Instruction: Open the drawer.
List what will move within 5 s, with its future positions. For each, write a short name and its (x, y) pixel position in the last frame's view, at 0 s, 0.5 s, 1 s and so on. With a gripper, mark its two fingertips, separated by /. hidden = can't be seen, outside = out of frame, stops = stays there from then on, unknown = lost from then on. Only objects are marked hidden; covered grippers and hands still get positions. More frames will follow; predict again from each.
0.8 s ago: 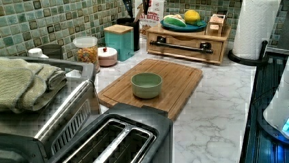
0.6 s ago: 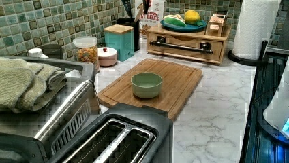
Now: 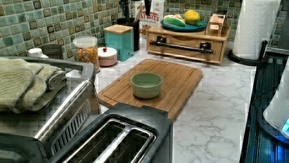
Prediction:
wooden drawer with black handle: (188, 42) (188, 42) (188, 42) (188, 42) (188, 42) (188, 42) (188, 42) (188, 42) (188, 42) (188, 43) (184, 47)
robot gripper: (128, 20)/(148, 17) (140, 26)/(153, 20) (152, 29)/(161, 21) (164, 30)/(173, 23) (168, 42)/(176, 33) (166, 43)/(173, 35) (168, 46)/(175, 38) (169, 53)/(176, 45) (171, 61)/(177, 52) (170, 64)/(177, 54) (163, 69)/(172, 59)

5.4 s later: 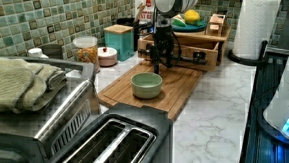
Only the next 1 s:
wooden drawer with black handle: (180, 50) (177, 54) (175, 56)
robot gripper: (156, 75)/(166, 64) (152, 78)/(163, 68) (149, 81)/(160, 71)

